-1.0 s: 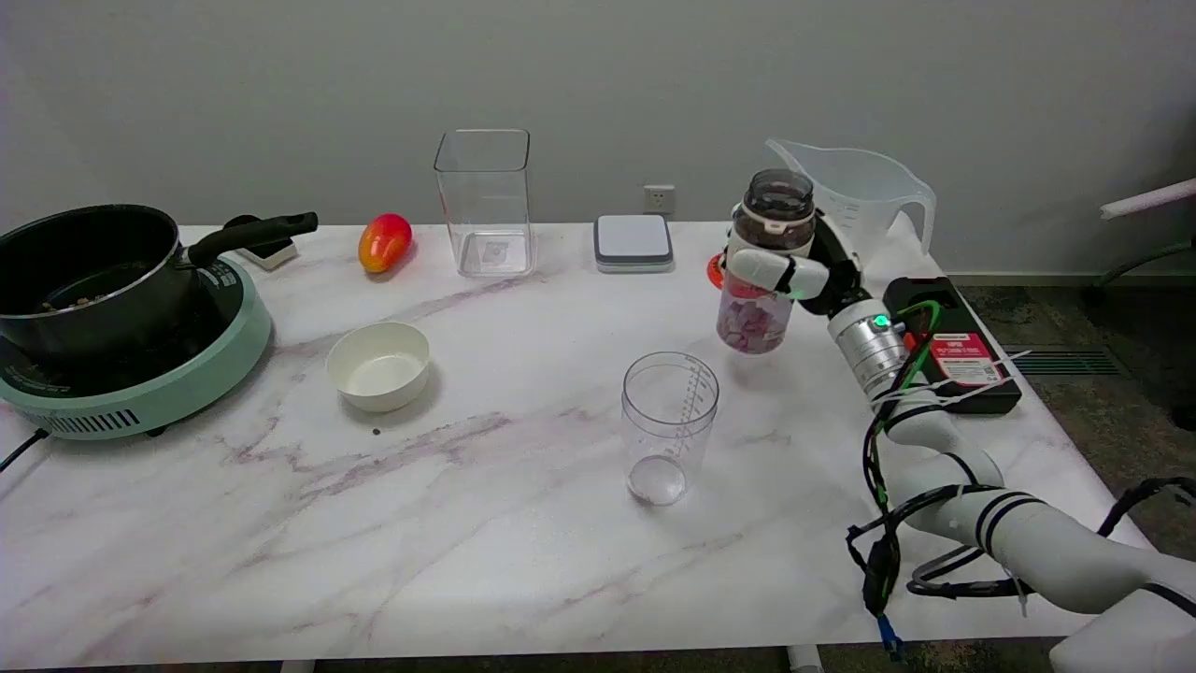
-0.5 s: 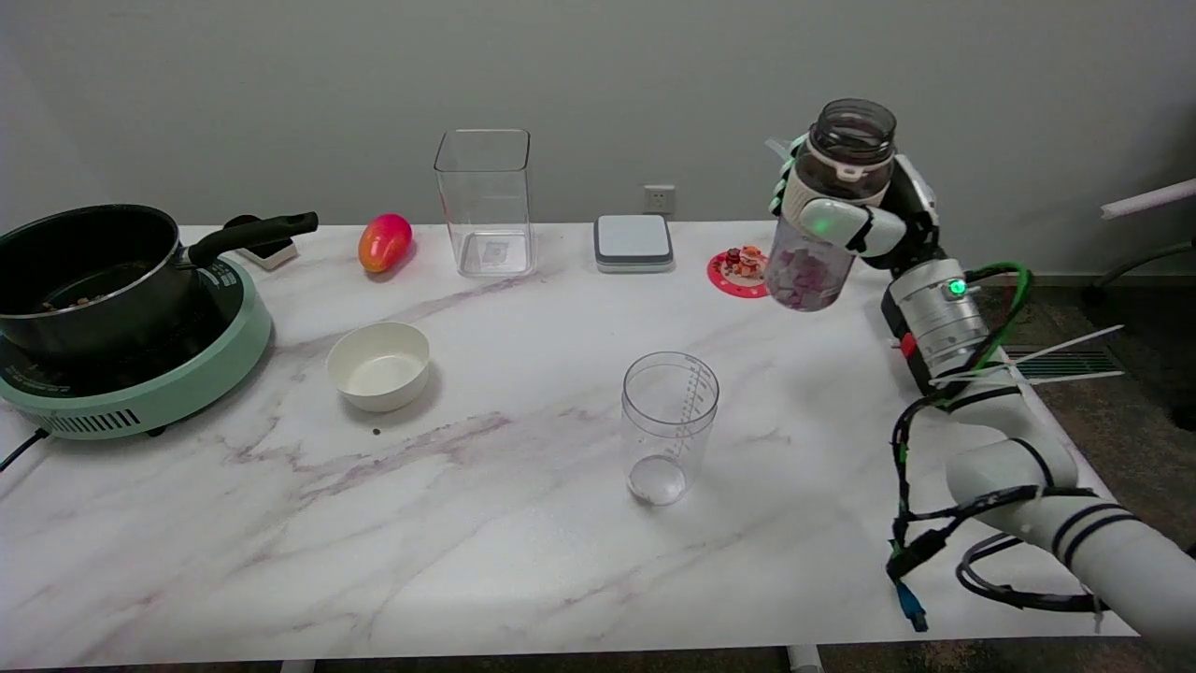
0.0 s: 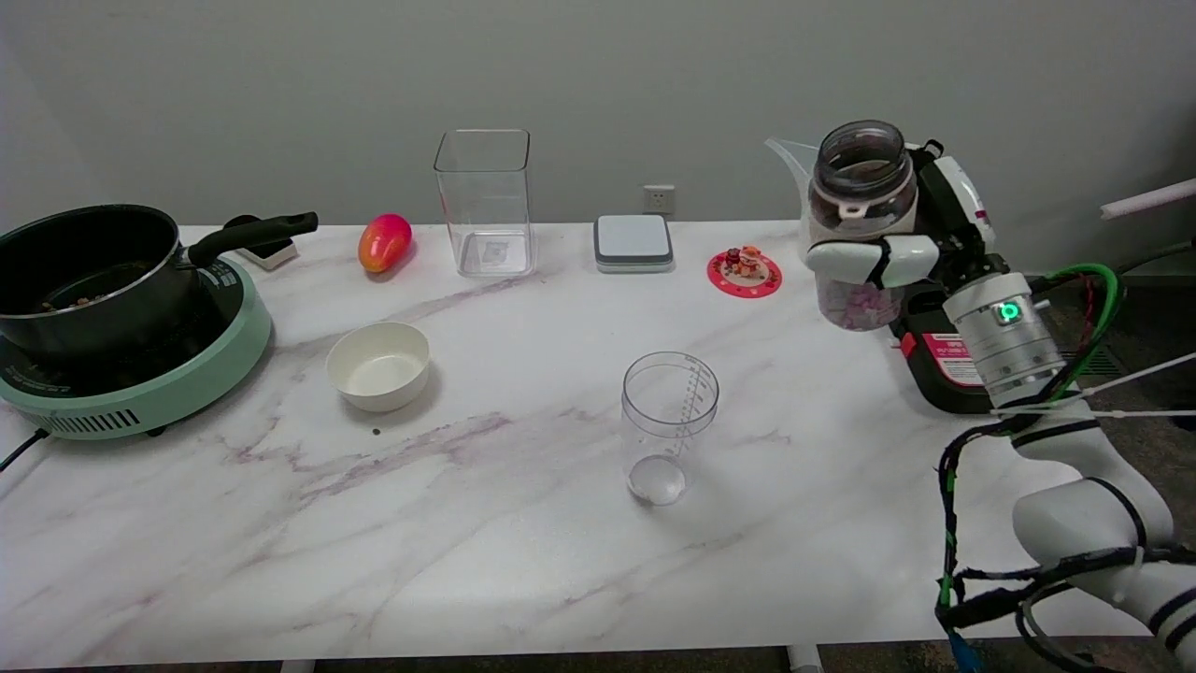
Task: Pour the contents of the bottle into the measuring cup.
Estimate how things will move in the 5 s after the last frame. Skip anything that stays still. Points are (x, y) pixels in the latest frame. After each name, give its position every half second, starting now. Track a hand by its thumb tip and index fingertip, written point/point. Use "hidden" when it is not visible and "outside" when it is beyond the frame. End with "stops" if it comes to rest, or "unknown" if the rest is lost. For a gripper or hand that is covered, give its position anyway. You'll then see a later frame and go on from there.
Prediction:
clear bottle with beige sleeve: (861, 224) (858, 254) (848, 258) (833, 279) (823, 293) (820, 287) (817, 269) (807, 280) (796, 284) (792, 275) (789, 268)
pink and white candies: (858, 303) (904, 303) hidden hidden hidden (783, 314) (766, 308) (747, 325) (736, 333) (720, 347) (688, 408)
white five-fingered robot hand: (809, 258)/(824, 194) (772, 320)/(820, 183) (769, 330)/(804, 190) (751, 357)/(775, 215) (749, 374)/(754, 239) (750, 376)/(737, 249) (749, 366)/(723, 243) (744, 374)/(708, 252) (738, 381)/(697, 258) (742, 372)/(685, 246) (745, 367)/(676, 241)

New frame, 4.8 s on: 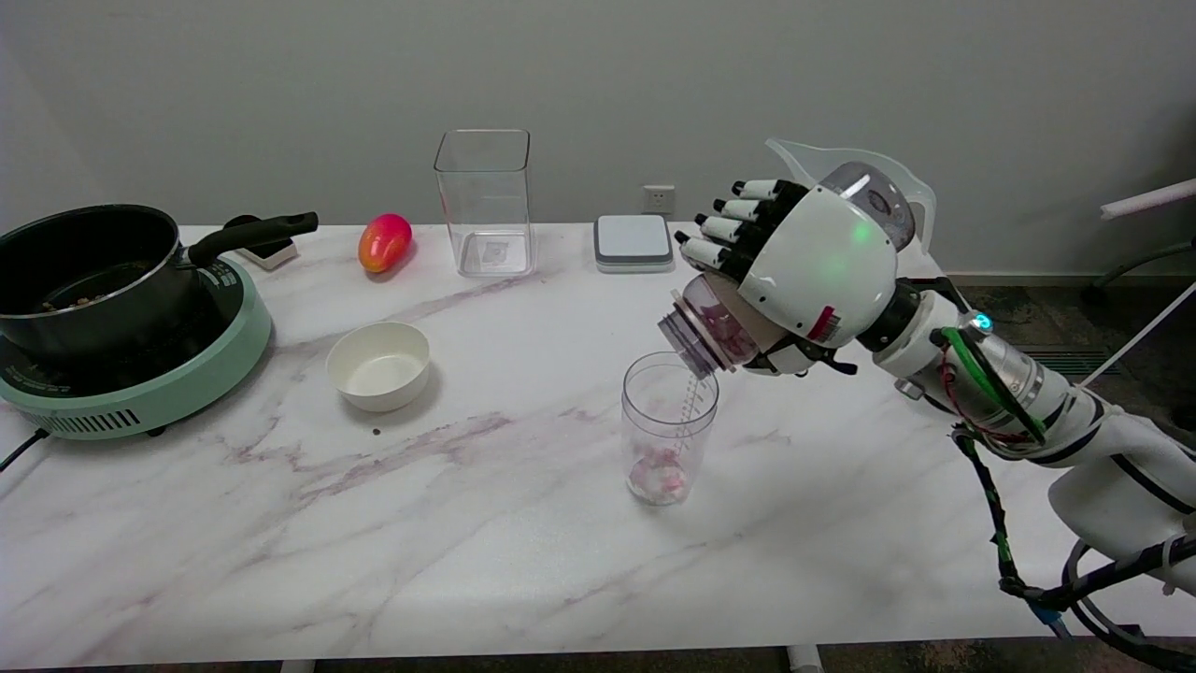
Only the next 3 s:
pink and white candies: (705, 370) (663, 464) stops
white five-fingered robot hand: (744, 368)/(678, 241) (747, 365)/(673, 241) (755, 357)/(669, 237) (758, 352)/(669, 237) stops

